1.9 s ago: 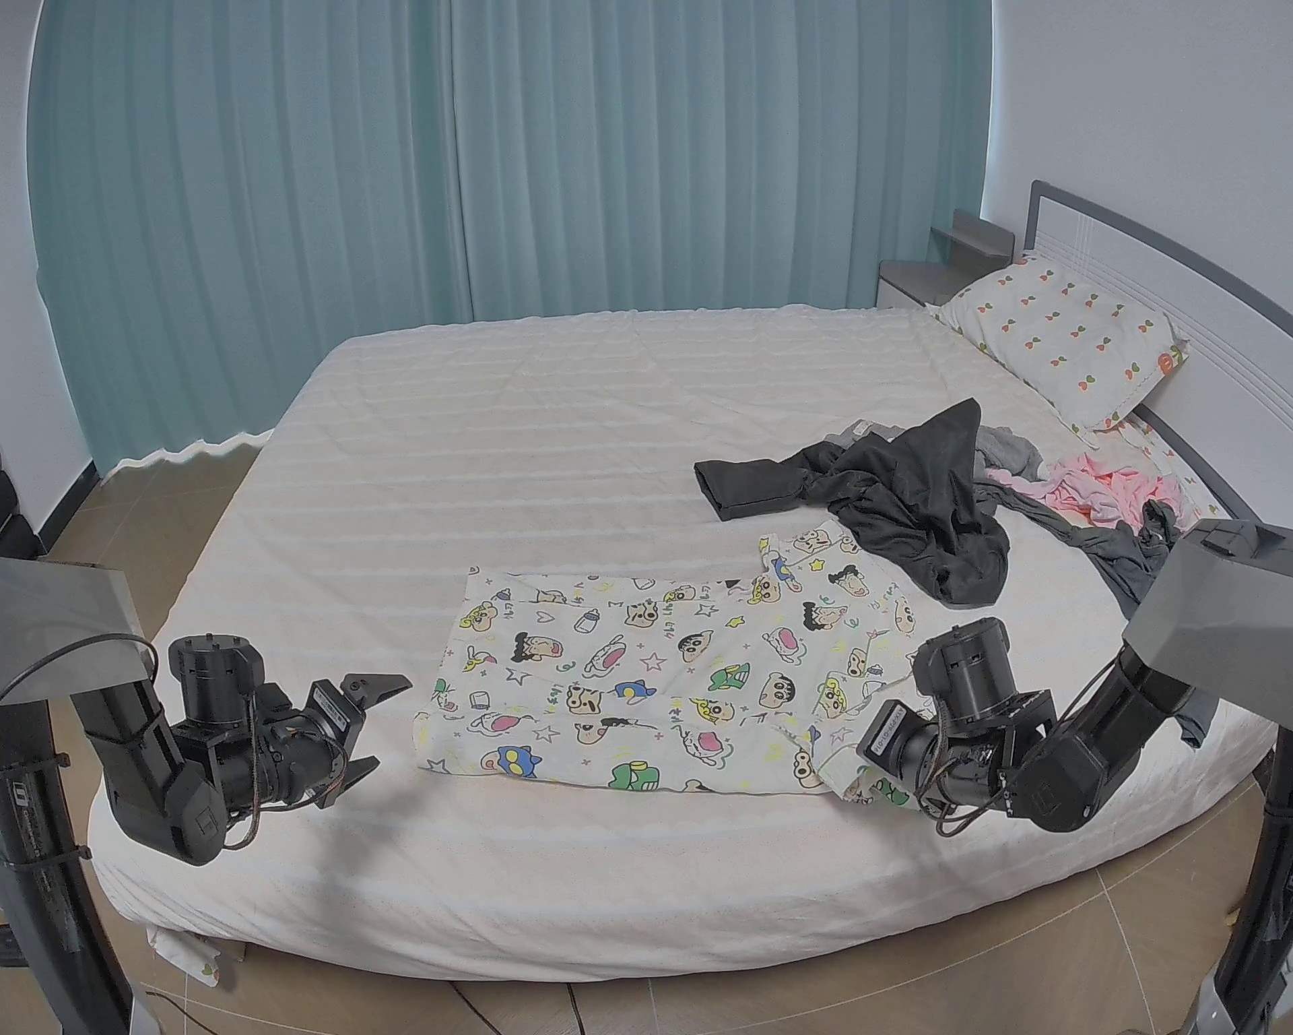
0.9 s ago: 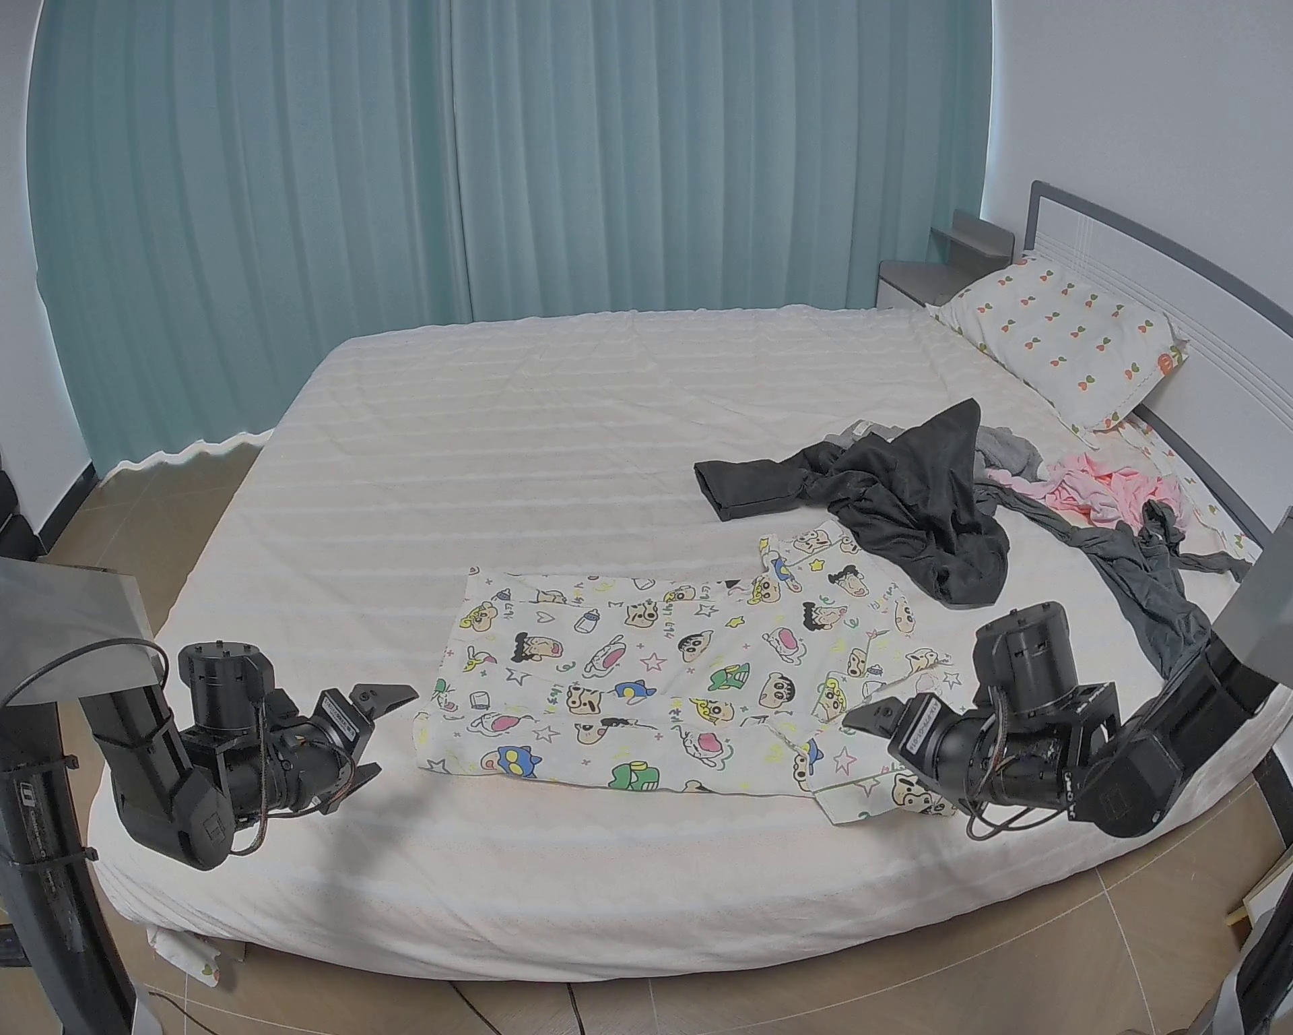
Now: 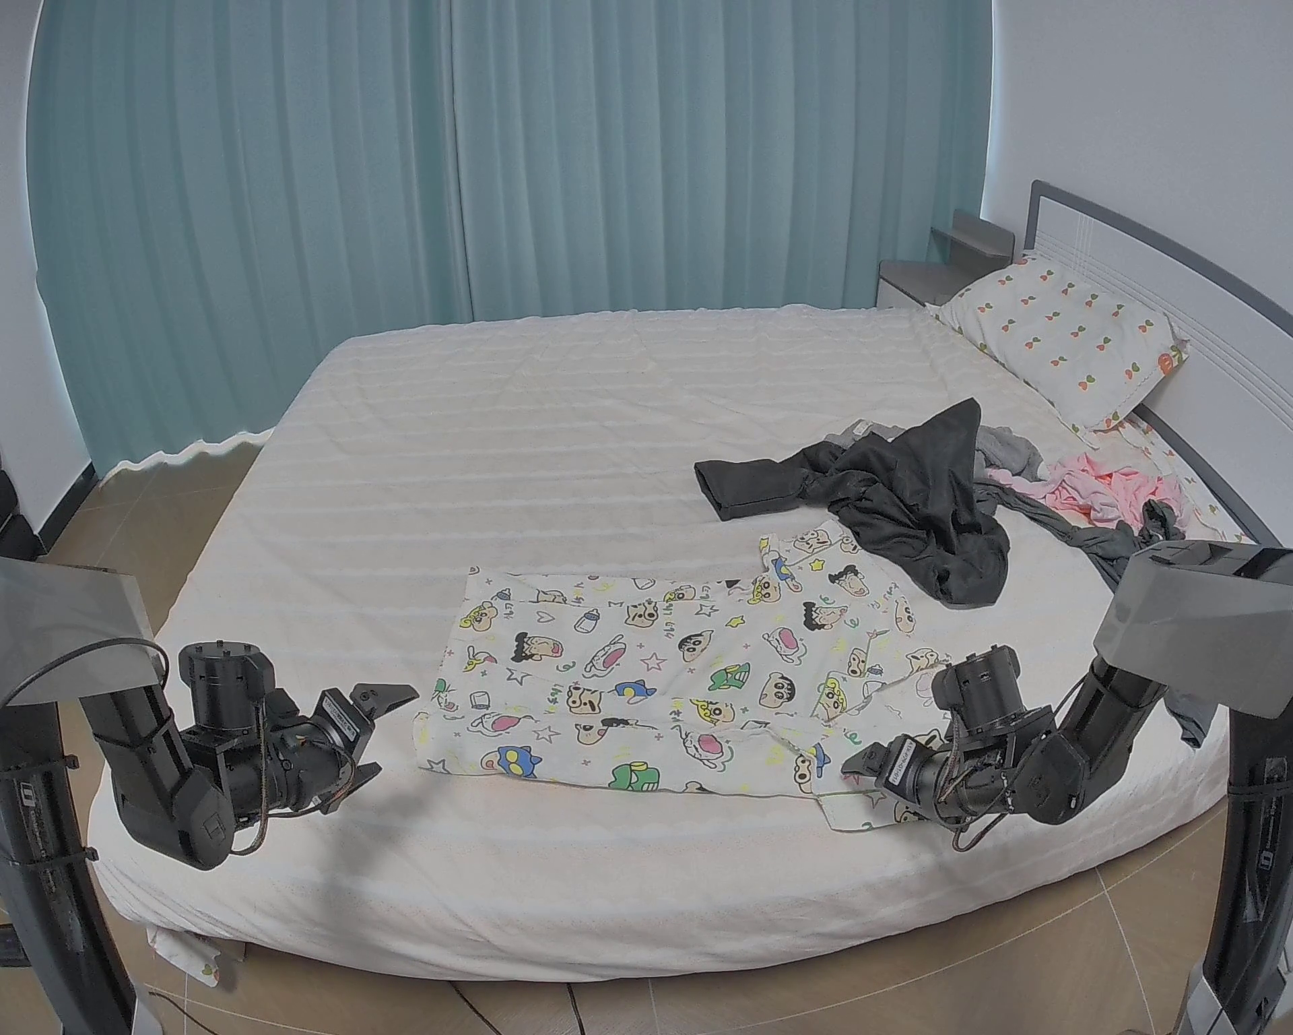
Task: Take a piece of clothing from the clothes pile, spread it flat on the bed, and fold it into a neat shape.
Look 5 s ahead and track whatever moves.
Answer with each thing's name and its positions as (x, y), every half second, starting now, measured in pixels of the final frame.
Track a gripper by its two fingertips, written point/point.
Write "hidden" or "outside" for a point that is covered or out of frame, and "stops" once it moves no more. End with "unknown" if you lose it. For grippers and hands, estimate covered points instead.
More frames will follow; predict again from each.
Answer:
white cartoon-print shirt: (691, 683) (691, 683) (691, 683) (691, 683) (691, 682) (691, 679) (691, 674) (691, 674) (691, 677) (691, 684) (696, 722)
robot's right gripper: (850, 767)/(919, 808) (910, 737)/(977, 758) (920, 741)/(976, 726) (893, 756)/(940, 738) (917, 745)/(919, 744) (925, 688)/(928, 687) (915, 672)/(918, 672) (887, 699)/(934, 693) (903, 667)/(958, 670) (911, 680)/(956, 716) (921, 686)/(963, 723)

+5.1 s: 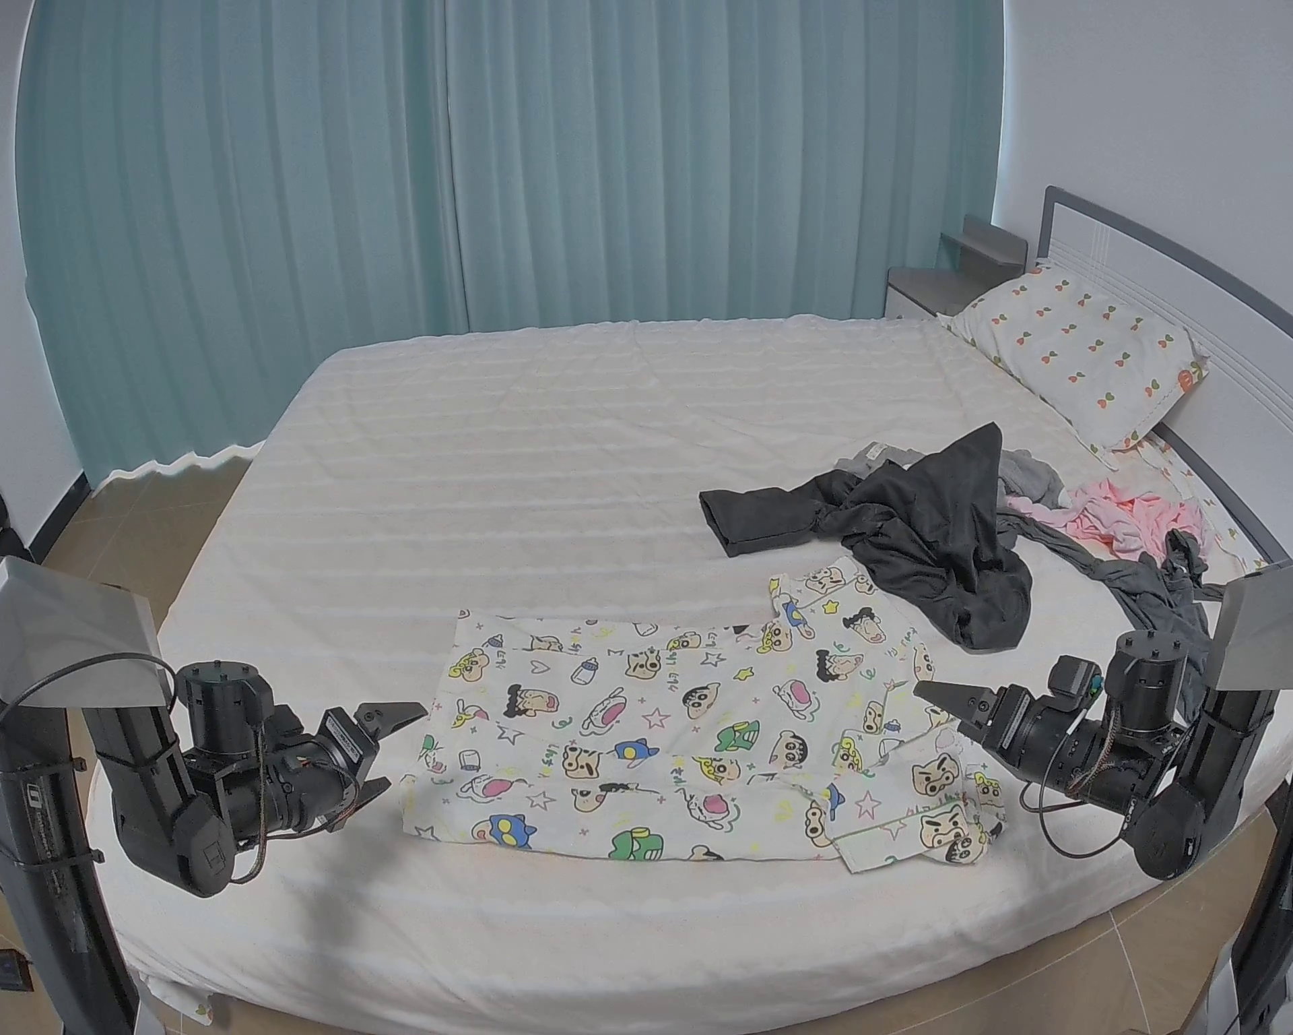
white cartoon-print shirt: (697, 734) (703, 780) stops
robot's left gripper: (387, 781)/(422, 714) (388, 769)/(444, 734) (416, 787)/(483, 780) (424, 791)/(492, 794) (417, 801)/(486, 814) (435, 811)/(438, 812) (414, 831)/(418, 832) stops
robot's right gripper: (920, 687)/(962, 724) (909, 700)/(953, 734) (896, 728)/(944, 755) (894, 733)/(942, 760) (893, 736)/(942, 762) (892, 740)/(941, 765) (890, 747)/(941, 768) (910, 768)/(964, 782) (897, 832)/(945, 831) (921, 810)/(923, 810) (932, 777)/(934, 777)

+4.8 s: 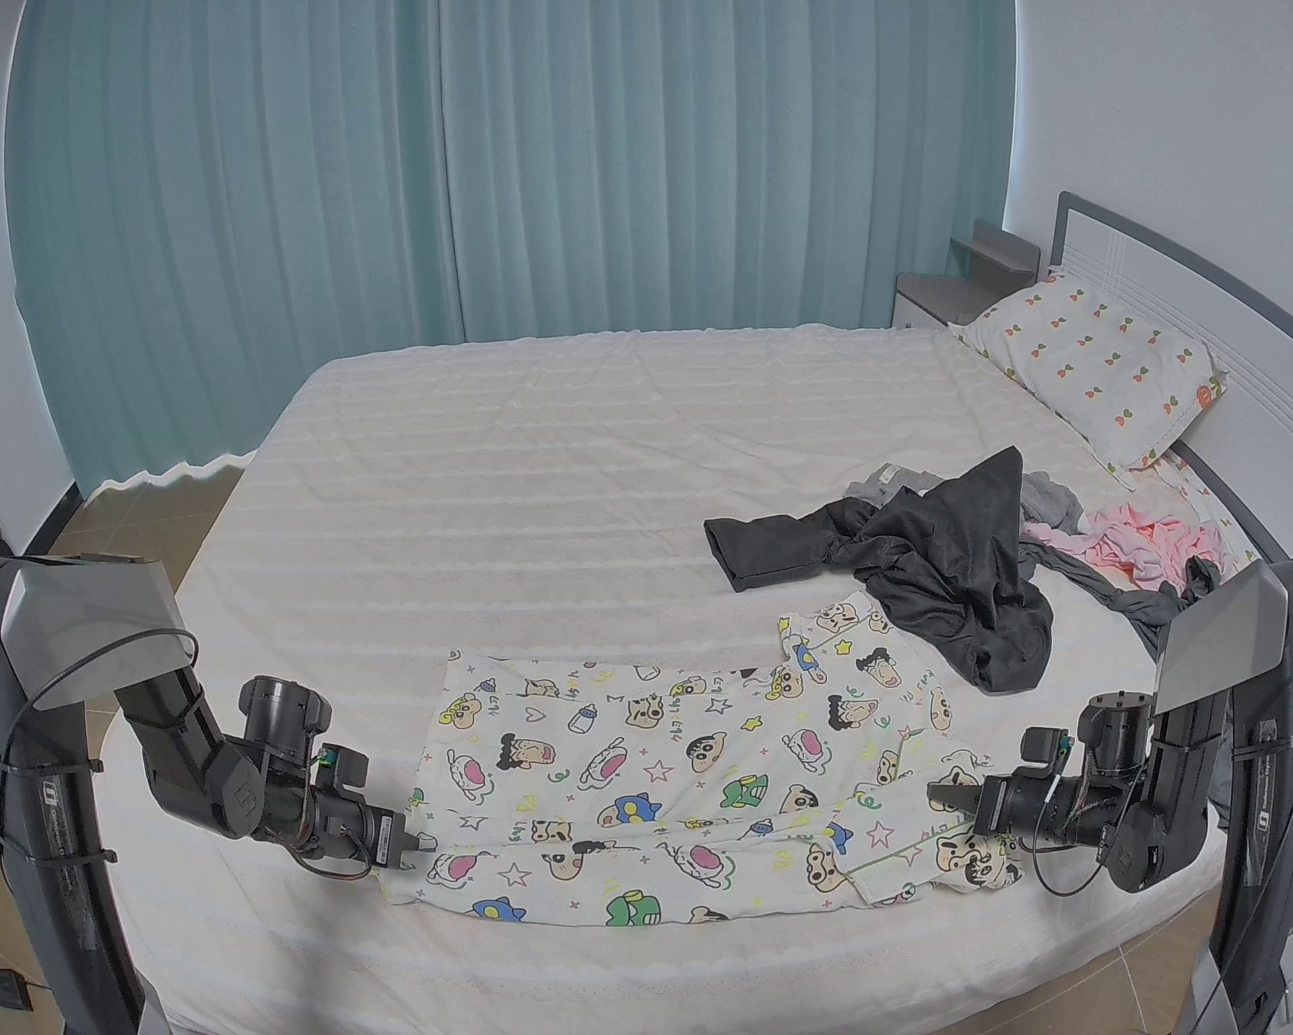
white cartoon-print shirt: (701, 780) (701, 776) (701, 777) (701, 786) (703, 819) (703, 823) (703, 823) (701, 823) stops
robot's left gripper: (411, 842)/(414, 843) (410, 826)/(416, 828) (379, 813)/(455, 817) (373, 805)/(446, 783) (385, 747)/(457, 727) (415, 709)/(487, 700) (432, 727)/(503, 721) (476, 725)/(482, 725) (463, 705)/(467, 704) (473, 684)/(477, 684) (467, 677)/(471, 677)
robot's right gripper: (933, 785)/(935, 785) (928, 781)/(930, 780) (905, 786)/(954, 785) (937, 749)/(985, 755) (936, 744)/(985, 749) (922, 758)/(972, 760) (916, 764)/(967, 765) (915, 765)/(966, 766) (915, 738)/(966, 741) (906, 688)/(959, 702) (871, 675)/(922, 698)

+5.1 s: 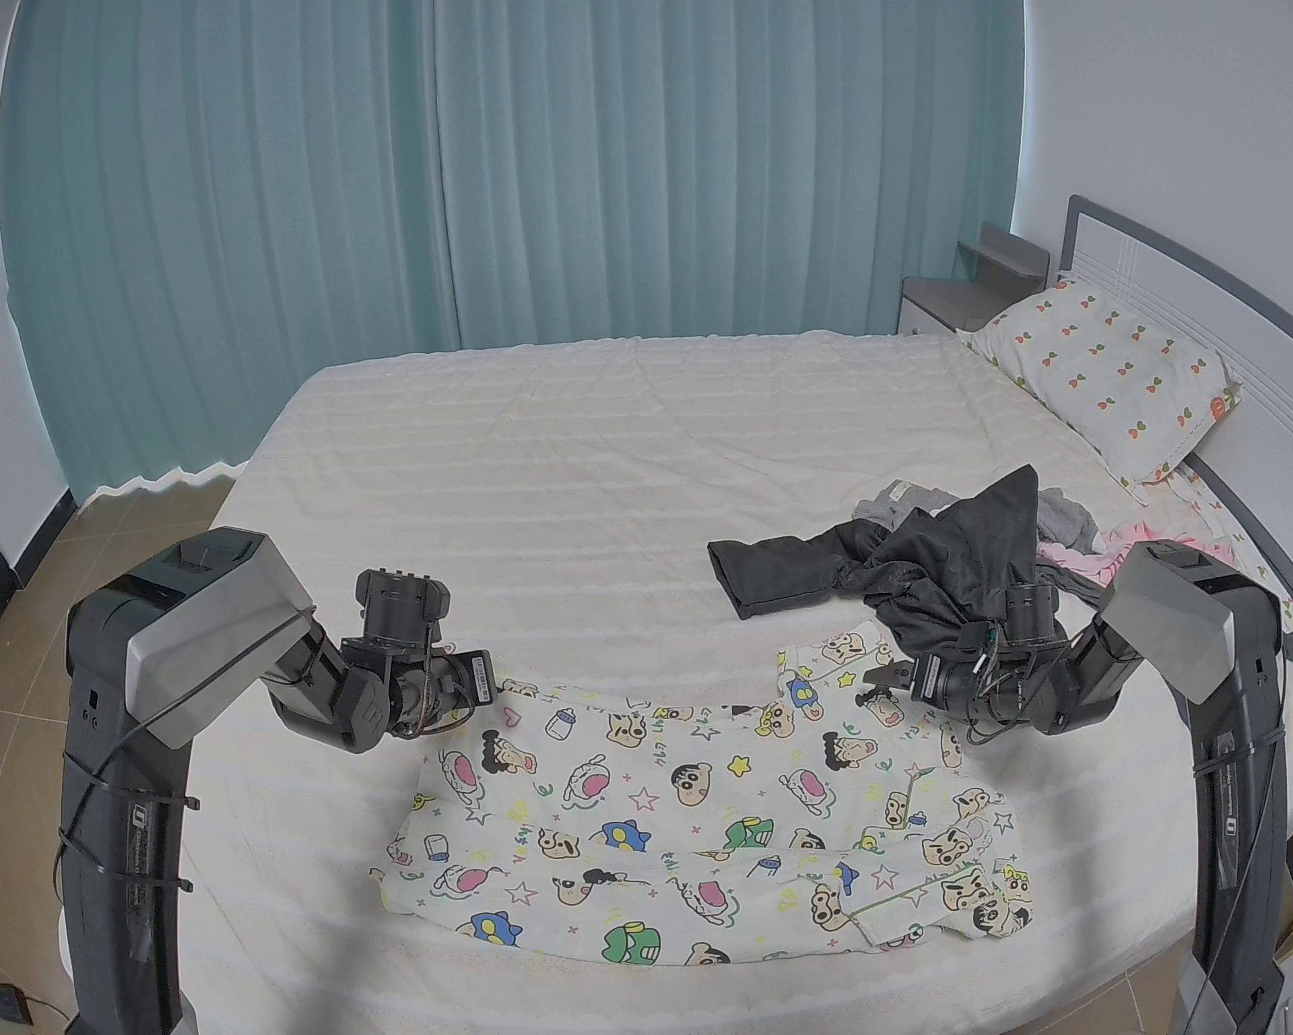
white cartoon-print shirt: (699, 813) (699, 813) (700, 808) (701, 810) (701, 822) (701, 839) (701, 856) stops
robot's left gripper: (467, 678)/(471, 677) (465, 675)/(469, 674) (458, 680)/(463, 679) (455, 674)/(459, 673) (446, 698)/(450, 697) (439, 744)/(443, 743) (444, 804)/(449, 804) (399, 816)/(482, 809) (372, 819)/(437, 784) (381, 788)/(422, 730) (379, 799)/(420, 741)
robot's right gripper: (863, 678)/(915, 702) (870, 677)/(872, 679) (901, 667)/(903, 669) (907, 669)/(908, 670) (920, 693)/(922, 694) (928, 763)/(930, 763) (932, 836)/(934, 835) (916, 853)/(967, 833) (965, 815)/(1015, 807) (901, 722)/(950, 746) (853, 790)/(913, 814)

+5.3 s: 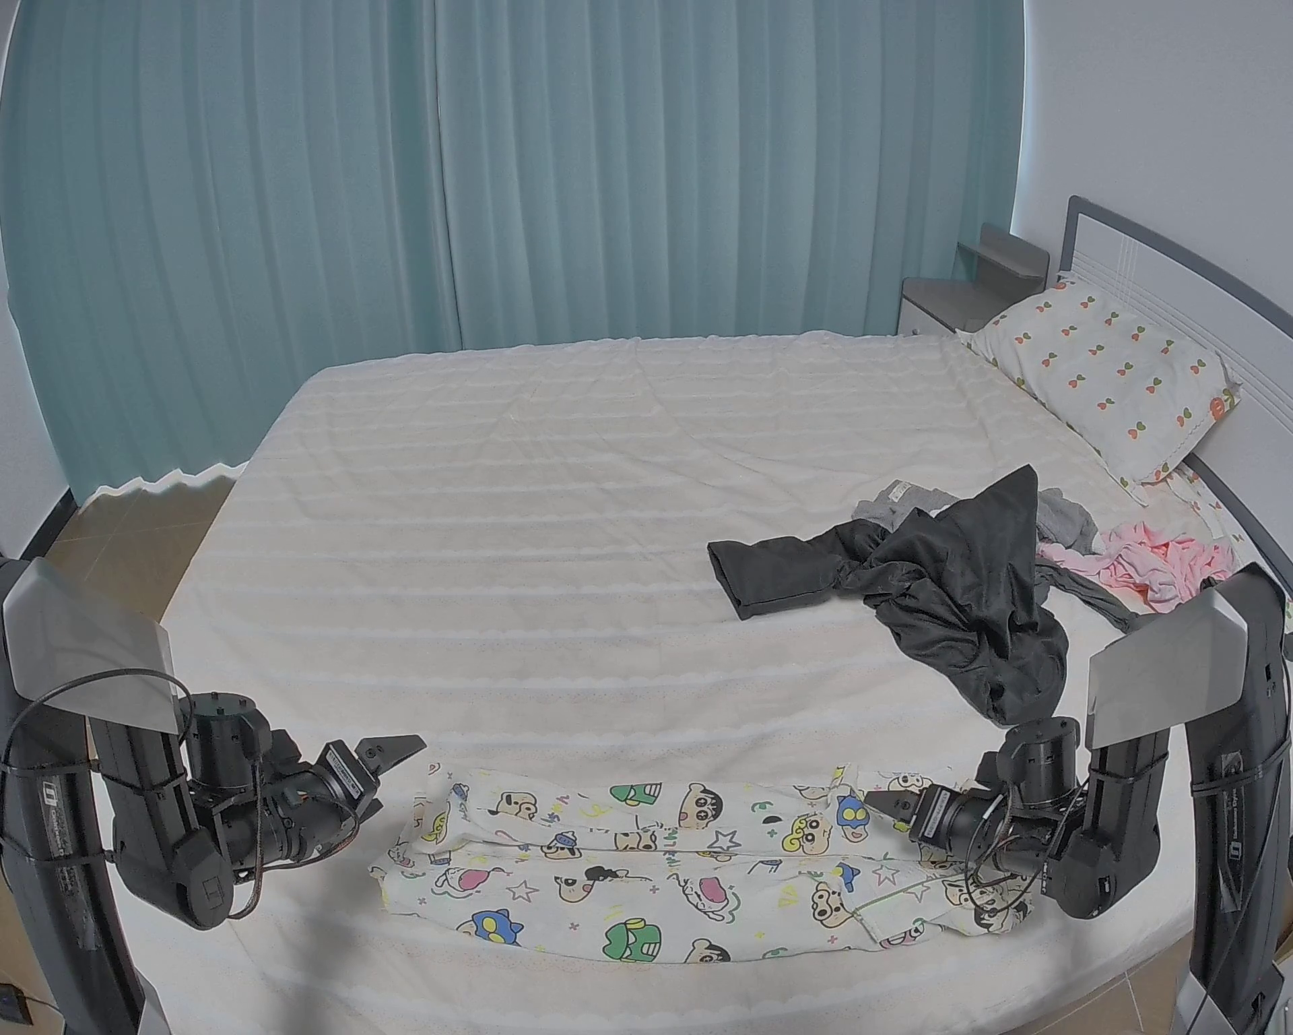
robot's left gripper: (379, 803)/(420, 746) (383, 803)/(431, 753) (405, 804)/(473, 780) (427, 777)/(494, 760) (426, 788)/(494, 777) (457, 787)/(462, 786) (427, 767)/(430, 766) (429, 749)/(433, 749) (376, 799)/(452, 820) (367, 790)/(445, 809) (368, 780)/(451, 798)
robot's right gripper: (879, 792)/(939, 817) (924, 737)/(979, 771) (934, 715)/(988, 749) (926, 727)/(982, 758) (924, 732)/(980, 762) (924, 732)/(980, 762) (924, 733)/(980, 762) (924, 735)/(979, 764) (891, 753)/(950, 776) (872, 809)/(938, 816) (906, 809)/(974, 812)

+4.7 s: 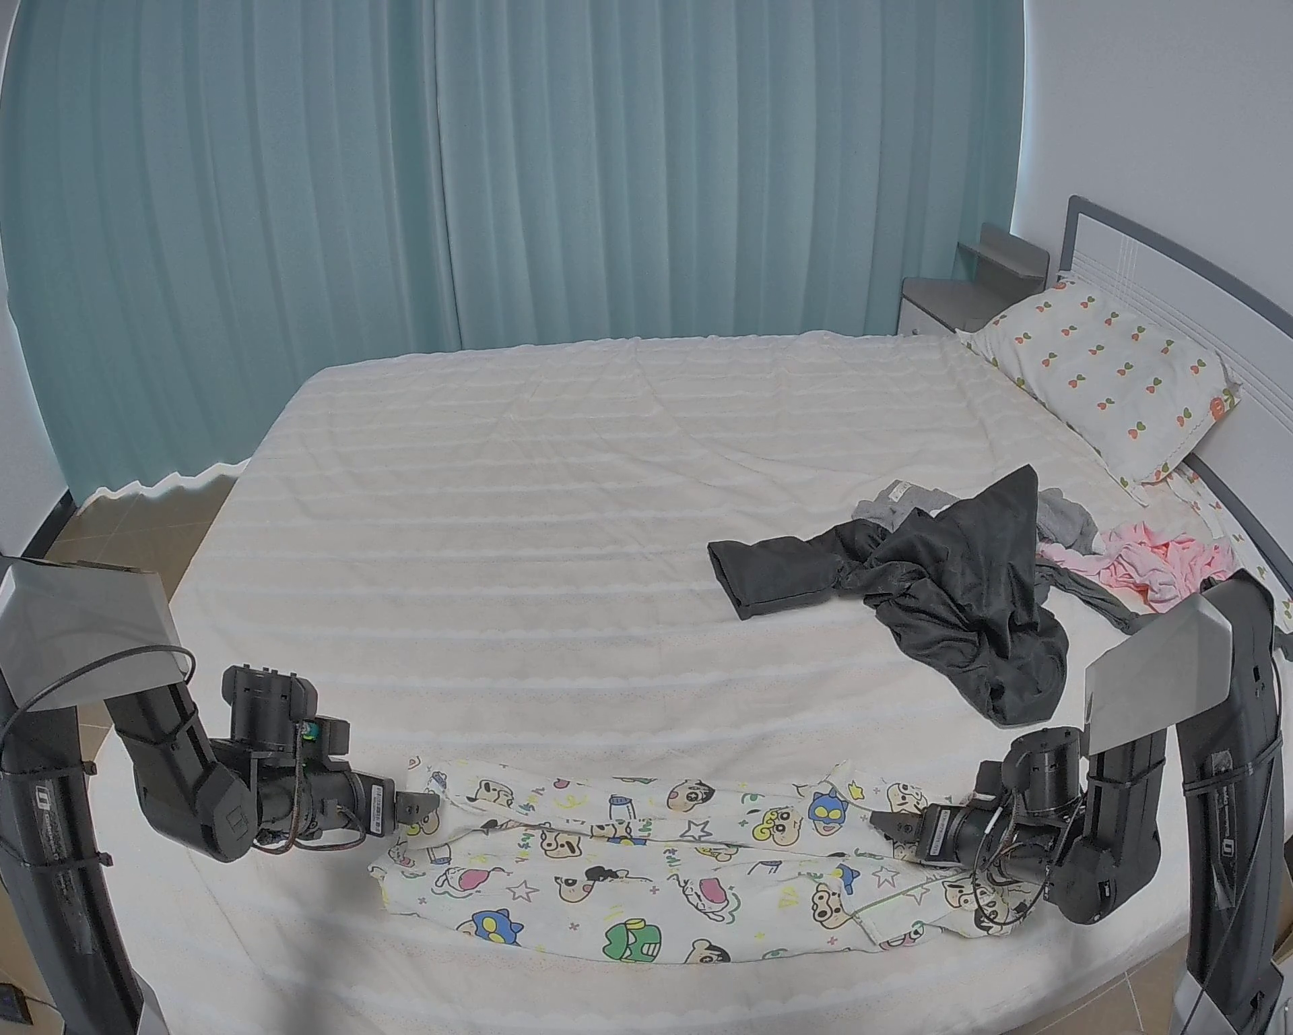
white cartoon-print shirt: (701, 861) (701, 861) (701, 861) (701, 861) (701, 861) (701, 861) (701, 861) (701, 862) (692, 862) (640, 854) (542, 840)
robot's left gripper: (356, 779)/(438, 799) (374, 797)/(456, 814) (405, 815)/(490, 840) (404, 836)/(490, 864) (369, 805)/(455, 816) (385, 807)/(473, 822) (400, 816)/(488, 837) (434, 841)/(472, 853) (434, 847)/(439, 849) (381, 803)/(387, 805) (277, 773)/(283, 774)
robot's right gripper: (881, 815)/(949, 820) (916, 796)/(984, 800) (946, 739)/(1010, 753) (974, 750)/(1018, 794) (984, 744)/(1026, 789) (996, 738)/(1037, 785) stops

